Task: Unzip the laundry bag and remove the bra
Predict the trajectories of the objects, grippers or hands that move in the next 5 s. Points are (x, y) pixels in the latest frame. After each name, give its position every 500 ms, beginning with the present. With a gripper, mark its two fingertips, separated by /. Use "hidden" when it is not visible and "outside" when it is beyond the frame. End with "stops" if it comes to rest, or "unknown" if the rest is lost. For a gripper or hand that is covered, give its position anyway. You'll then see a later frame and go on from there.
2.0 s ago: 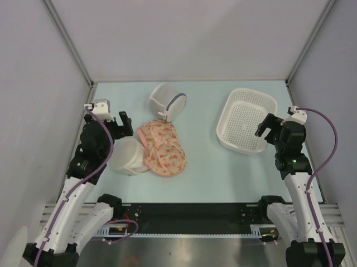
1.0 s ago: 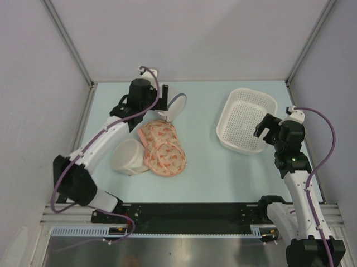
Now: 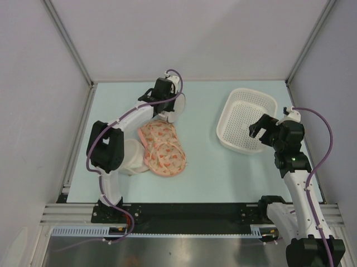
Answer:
white mesh laundry bag with blue zipper: (169, 106) (181, 111) (192, 125) (199, 140) (200, 145) (198, 145) stops
robot's left gripper: (172, 106)/(172, 106) (183, 98)/(183, 98) (183, 137)/(183, 137) (195, 142)/(195, 142) (193, 148)/(194, 147) (189, 151)/(192, 149) (190, 151)/(191, 150) (190, 151)/(190, 151) (190, 151)/(190, 151) (191, 150)/(191, 150) (188, 146)/(188, 146)
robot's right gripper: (251, 126)/(268, 133) (247, 125)/(263, 131) (216, 138)/(232, 136) (206, 148)/(224, 145) (194, 164)/(210, 160) (188, 166)/(201, 163) (189, 164)/(198, 163) (190, 165)/(197, 164) (191, 163)/(195, 163) (193, 162)/(193, 162) (198, 163)/(198, 163)

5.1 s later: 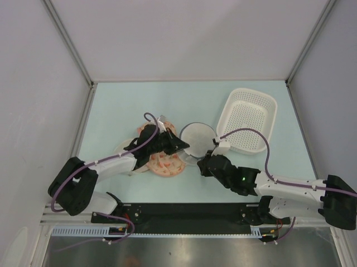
white mesh laundry bag with blue zipper: (197, 143) (199, 143) (197, 145) (195, 145) (198, 145) (203, 145) (204, 144) (204, 142) (200, 142) stops
robot's left gripper: (188, 145)/(188, 145) (184, 144)/(191, 141) (176, 156)/(185, 155) (180, 162)/(189, 160) (188, 160)/(188, 160) (192, 158)/(192, 158) (189, 152)/(189, 152) (188, 146)/(189, 146) (177, 149)/(187, 148) (179, 157)/(187, 156) (186, 155)/(186, 155)
robot's right gripper: (199, 163)/(199, 163) (200, 163)/(200, 163) (194, 166)/(194, 166) (187, 166)/(187, 166) (187, 167)/(187, 167) (191, 166)/(191, 166) (197, 164)/(197, 164) (201, 164)/(201, 164) (191, 165)/(191, 165) (184, 163)/(184, 163) (184, 163)/(184, 163)

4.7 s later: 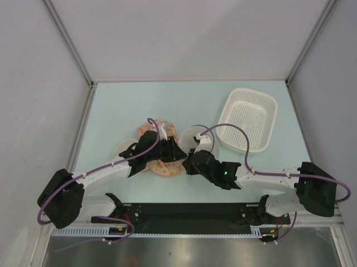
robot's left gripper: (182, 156)/(186, 155) (187, 155)/(187, 155) (187, 154)/(187, 154) (183, 148)/(183, 148) (187, 142)/(187, 142) (177, 142)/(188, 142) (175, 155)/(184, 154) (183, 154)/(183, 154) (184, 152)/(184, 152) (184, 150)/(184, 150) (188, 141)/(188, 141)
robot's right gripper: (183, 163)/(183, 163) (185, 163)/(185, 163) (188, 163)/(188, 163) (196, 165)/(196, 165) (196, 165)/(196, 165) (188, 164)/(188, 164) (180, 162)/(180, 162) (180, 162)/(180, 162) (186, 163)/(186, 163) (198, 164)/(198, 164) (197, 165)/(197, 165)

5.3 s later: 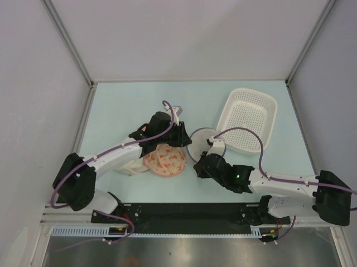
robot's left gripper: (187, 141)/(191, 141) (177, 146)/(189, 147) (179, 154)/(190, 154) (184, 154)/(186, 154) (186, 154)/(186, 154) (185, 152)/(185, 152) (181, 145)/(181, 145) (180, 142)/(180, 142) (177, 147)/(185, 147) (182, 157)/(188, 157) (187, 156)/(187, 156)
robot's right gripper: (195, 166)/(195, 166) (191, 166)/(191, 166) (186, 165)/(186, 165) (185, 165)/(185, 165) (185, 165)/(185, 165) (185, 165)/(185, 165) (188, 165)/(188, 165) (189, 166)/(189, 166) stops

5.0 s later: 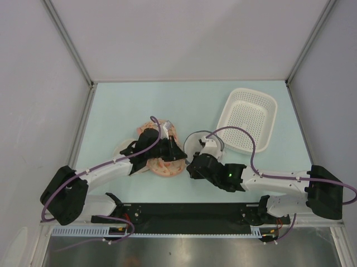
robot's left gripper: (186, 156)/(187, 156) (188, 153)/(188, 153) (186, 143)/(186, 143) (183, 141)/(190, 141) (177, 151)/(187, 151) (182, 158)/(188, 158) (185, 157)/(187, 157) (189, 154)/(189, 154) (188, 147)/(188, 147) (189, 142)/(189, 142) (190, 140)/(190, 140)

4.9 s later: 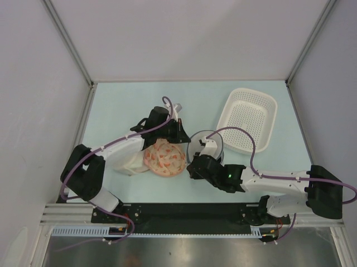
white mesh laundry bag with blue zipper: (205, 150) (205, 148) (205, 153) (210, 156) (211, 156) (211, 156) (207, 157) (202, 161) (198, 163) (195, 172) (194, 177)
robot's left gripper: (190, 140)/(190, 140) (190, 139)/(190, 139) (189, 138)/(189, 138) (184, 137)/(192, 137) (183, 135)/(192, 136) (181, 134)/(190, 135) (180, 133)/(189, 134) (178, 132)/(187, 133) (179, 135)/(187, 136) stops
robot's right gripper: (188, 168)/(188, 168) (186, 168)/(190, 168) (186, 152)/(199, 151) (221, 133)/(233, 136) (227, 144)/(237, 147) (229, 148)/(230, 148) (223, 147)/(224, 147) (204, 157)/(204, 156) (196, 163)/(198, 162) (185, 185)/(193, 176) (191, 176)/(204, 165)

